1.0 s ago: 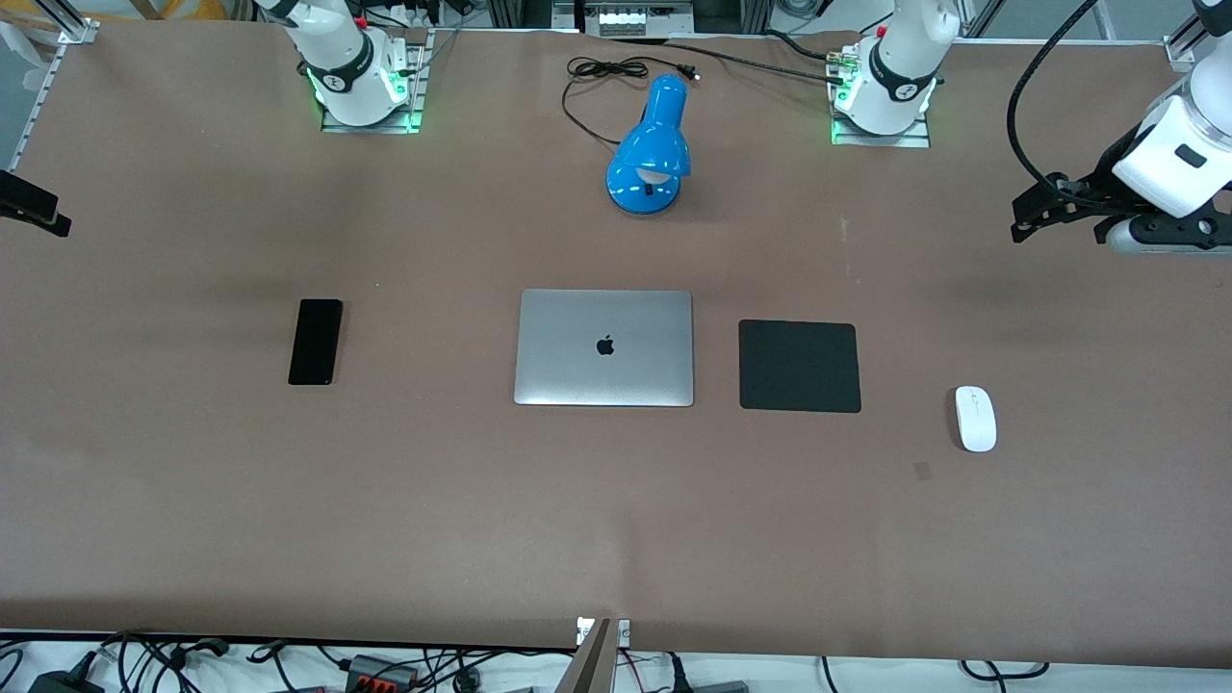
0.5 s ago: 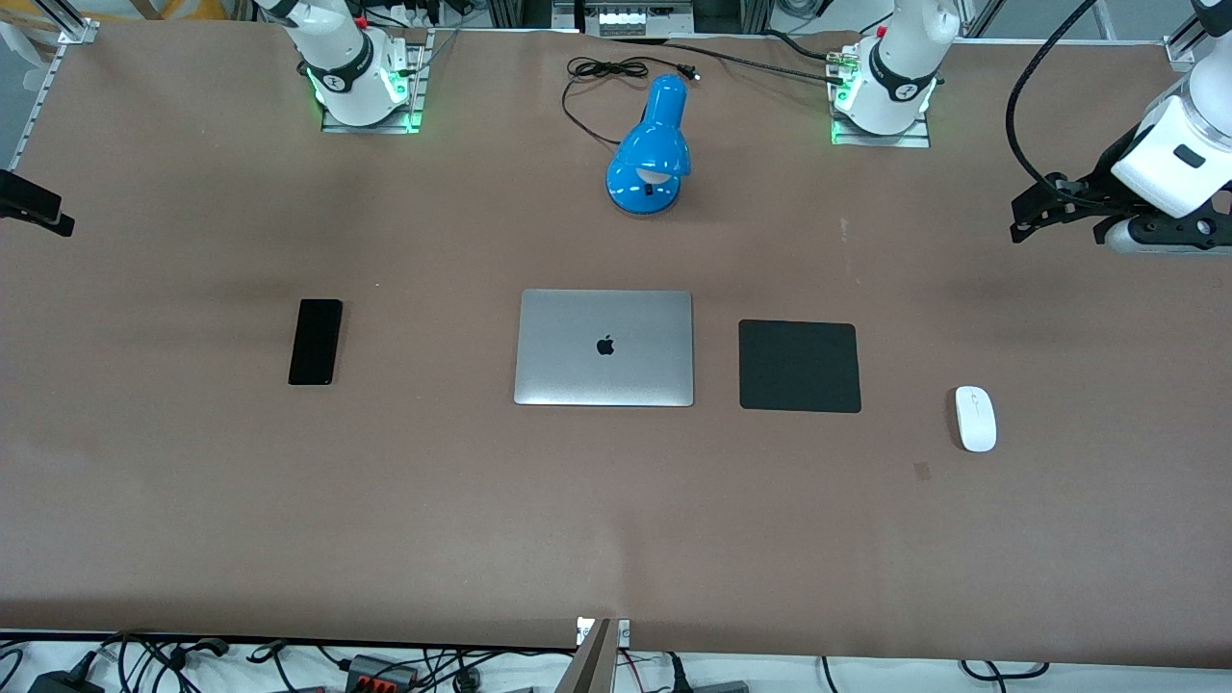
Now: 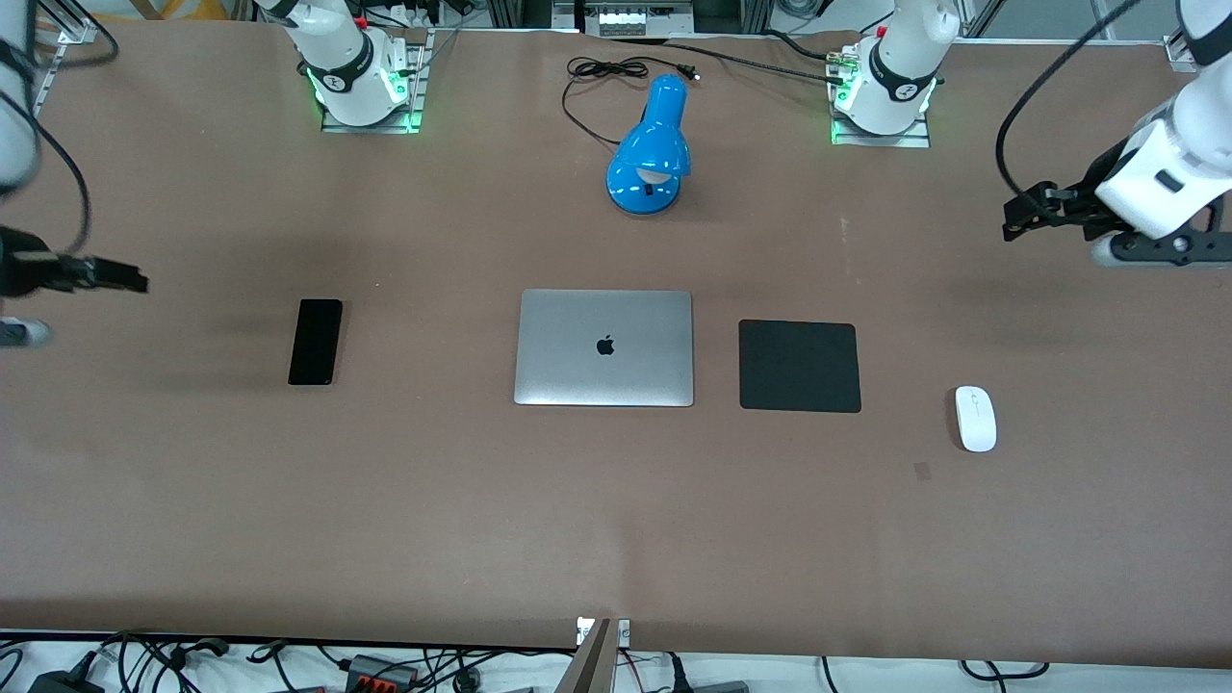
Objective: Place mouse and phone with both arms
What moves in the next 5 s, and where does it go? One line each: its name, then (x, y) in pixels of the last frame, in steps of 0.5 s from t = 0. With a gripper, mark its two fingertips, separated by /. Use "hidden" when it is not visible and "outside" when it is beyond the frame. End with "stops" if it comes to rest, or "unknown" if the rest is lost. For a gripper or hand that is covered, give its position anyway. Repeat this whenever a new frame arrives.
black phone: (316, 341) (316, 341) (316, 341) (316, 341) (316, 341) (317, 344) (358, 356) (421, 360) (455, 364) stops
white computer mouse: (976, 418) (976, 418) (976, 418) (976, 418) (976, 418) (976, 418) (976, 418) (994, 429) (933, 415) (821, 366) (805, 362)
robot's left gripper: (1009, 235)/(1082, 235) (1022, 271)/(1091, 267) (1015, 399)/(1079, 407) (973, 412)/(1026, 418) (958, 413)/(1010, 420) (952, 417)/(1003, 424) (954, 420)/(988, 424) (976, 433)/(1013, 438) (908, 412)/(947, 421) (803, 370)/(838, 374) (784, 364)/(816, 366)
robot's right gripper: (75, 284)/(142, 284) (177, 337)/(230, 340) (259, 341)/(307, 346) (286, 337)/(333, 341) (292, 337)/(338, 340) (298, 338)/(336, 341) (327, 356)/(367, 358) (412, 350)/(452, 353) (436, 361)/(476, 363) stops

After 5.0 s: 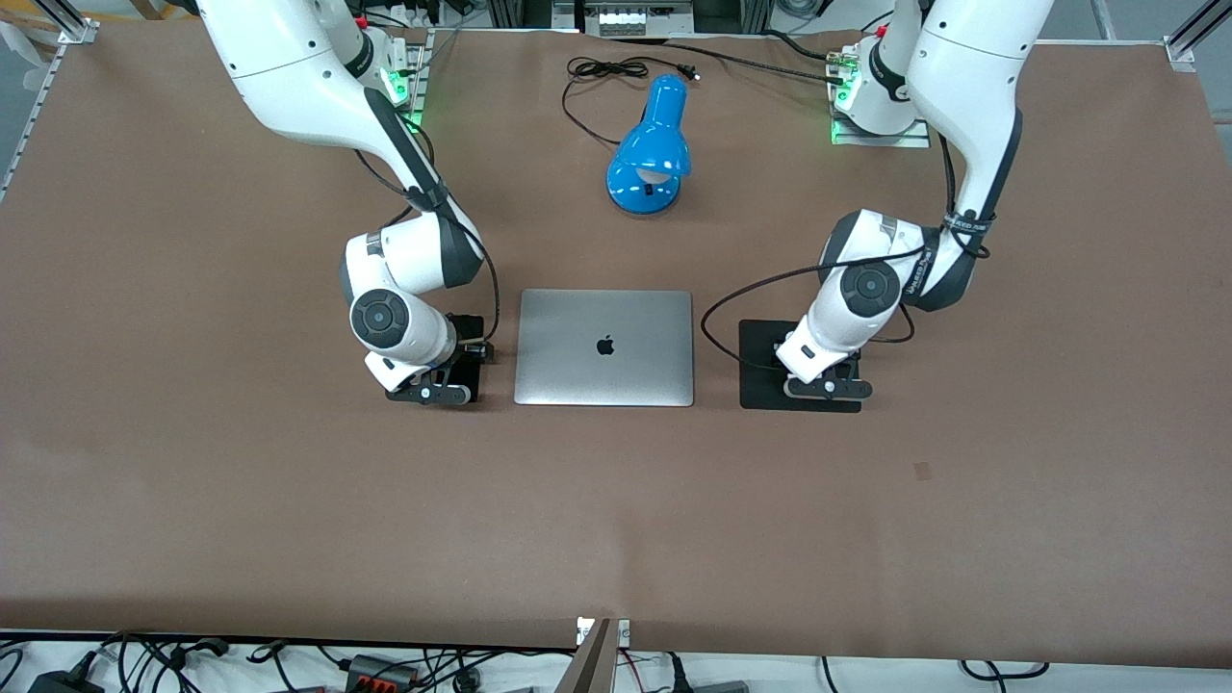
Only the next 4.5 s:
robot's left gripper: (784, 365)/(817, 366) (784, 363)/(821, 365) (782, 366)/(831, 367) (827, 363)/(885, 364) (906, 324)/(974, 325) (989, 280)/(1066, 278) (1014, 263)/(1090, 259) (1015, 248)/(1092, 247) stops
robot's right gripper: (440, 354)/(480, 356) (435, 354)/(482, 358) (365, 355)/(419, 365) (249, 334)/(306, 347) (156, 275)/(219, 291) (133, 254)/(201, 264) (88, 270)/(163, 281) (29, 259)/(108, 268) (36, 247)/(115, 251) (43, 262)/(120, 265)

